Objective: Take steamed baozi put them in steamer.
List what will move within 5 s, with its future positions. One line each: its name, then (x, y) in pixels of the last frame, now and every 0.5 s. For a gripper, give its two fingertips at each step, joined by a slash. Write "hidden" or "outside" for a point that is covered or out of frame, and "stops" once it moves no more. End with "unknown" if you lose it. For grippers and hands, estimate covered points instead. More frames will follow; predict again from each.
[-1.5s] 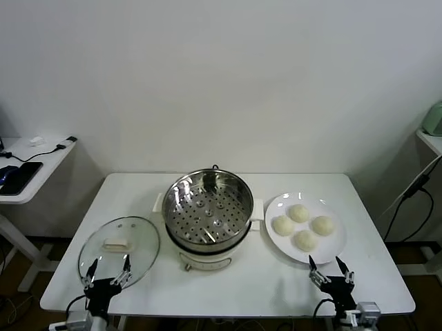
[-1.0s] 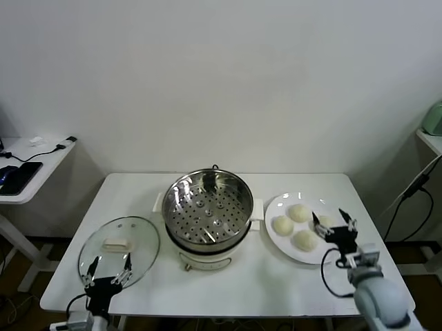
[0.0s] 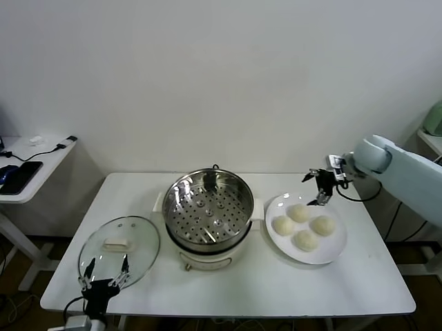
white baozi: (298, 213) (298, 213) (298, 213) (289, 202) (273, 184) (258, 166) (228, 179) (217, 190) (212, 191) stops
robot's left gripper: (86, 272)/(117, 268) (86, 275)/(118, 270) (88, 276)/(119, 271) (89, 278)/(120, 273) (89, 280)/(121, 274) (89, 278)/(121, 273) (91, 277)/(124, 273) (92, 278)/(124, 273) (92, 276)/(123, 271) stops
robot's right gripper: (303, 194)/(308, 217) (301, 202)/(305, 223) (299, 208)/(301, 228) (297, 212)/(298, 228) (296, 205)/(297, 217) (248, 163)/(255, 177) (209, 187)/(225, 194) (205, 191)/(219, 196) (198, 190)/(217, 196) (203, 176)/(226, 186) (261, 171)/(276, 193)

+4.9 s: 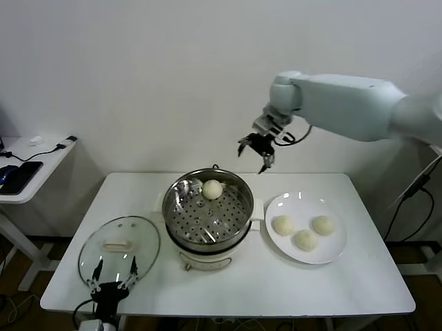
white baozi: (283, 226) (283, 226) (283, 226) (283, 226) (282, 224) (278, 198) (249, 180) (207, 191) (190, 206) (187, 210) (186, 211)
robot's right gripper: (249, 166)/(266, 186) (286, 199)/(294, 223) (285, 217)/(290, 240) (281, 221)/(283, 242) (280, 223)/(282, 239) (283, 201)/(286, 216) (237, 174)/(239, 192) (194, 192)/(194, 210) (188, 206)/(187, 223) (188, 199)/(188, 223) (241, 177)/(246, 201)

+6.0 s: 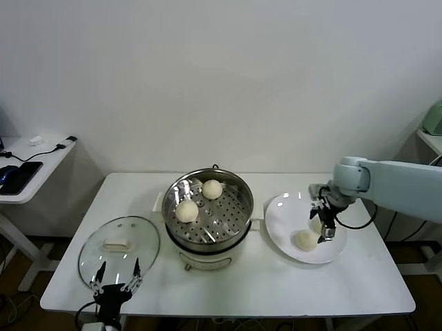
white baozi: (305, 240) (305, 235) (304, 230) (302, 214) (252, 189) (219, 218) (207, 232) stops
robot's right gripper: (307, 227)/(314, 252) (302, 234)/(306, 258) (302, 238)/(305, 255) (296, 209)/(301, 225) (237, 179)/(251, 193) (201, 222)/(220, 228) (191, 235)/(211, 239) (188, 221)/(216, 229) (236, 171)/(256, 191) (310, 188)/(322, 211) (324, 212)/(332, 234)

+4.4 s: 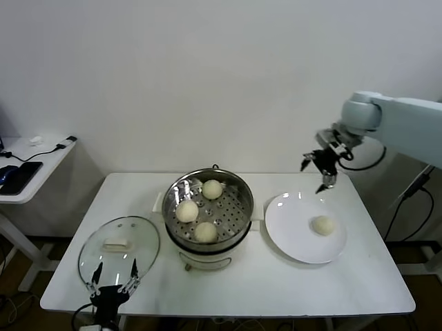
white baozi: (323, 226) (323, 226) (323, 226) (322, 225) (293, 204) (257, 179) (241, 190) (231, 207) (231, 211) stops
robot's left gripper: (94, 276)/(126, 272) (94, 281)/(126, 277) (94, 284)/(127, 279) (93, 285)/(126, 281) (94, 281)/(127, 277) (96, 274)/(129, 270) (97, 274)/(129, 270) (97, 274)/(129, 271) (97, 272)/(129, 269) (97, 271)/(129, 267) (91, 260)/(123, 255)
robot's right gripper: (301, 181)/(314, 204) (323, 209)/(332, 231) (319, 219)/(326, 241) (317, 225)/(322, 239) (310, 208)/(313, 221) (255, 173)/(257, 188) (224, 192)/(226, 207) (228, 206)/(229, 220) (226, 204)/(228, 227) (223, 177)/(223, 201) (251, 131)/(237, 151)

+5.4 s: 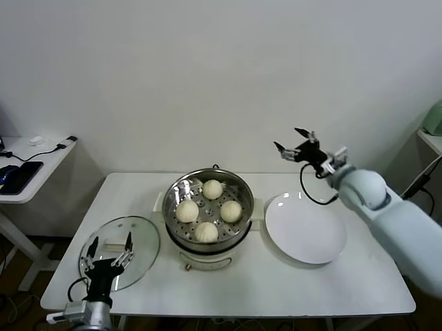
glass lid with white handle: (119, 253) (119, 253) (119, 253) (119, 253) (119, 253) (119, 253) (118, 252) (111, 249) (104, 237) (112, 218) (146, 209)
robot's left gripper: (90, 251)/(121, 246) (86, 247)/(118, 243) (76, 243)/(110, 243) (85, 246)/(108, 258) (94, 249)/(105, 263) (99, 244)/(107, 258) (103, 247)/(107, 255) (105, 249)/(105, 250) (86, 239)/(87, 240) (86, 210)/(87, 211) (134, 200)/(135, 201)
robot's right gripper: (289, 140)/(268, 154) (318, 191)/(293, 195) (327, 234)/(301, 234) (327, 248)/(300, 247) (325, 251)/(298, 251) (323, 248)/(296, 248) (318, 251)/(291, 251) (315, 250)/(288, 251) (315, 251)/(288, 252) (315, 253)/(288, 254) (316, 255)/(289, 257)

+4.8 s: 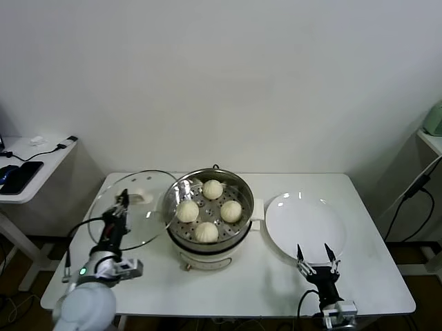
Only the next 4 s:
glass lid with white handle: (133, 210) (166, 206) (199, 202) (213, 202) (210, 205) stops
robot's left gripper: (112, 201)/(113, 203) (162, 194)/(162, 195) (191, 191)/(192, 192) (200, 190)/(200, 192) (198, 195)/(198, 196) (198, 197)/(199, 198) (198, 197)/(199, 200) (197, 193)/(202, 207) (158, 185)/(182, 202)

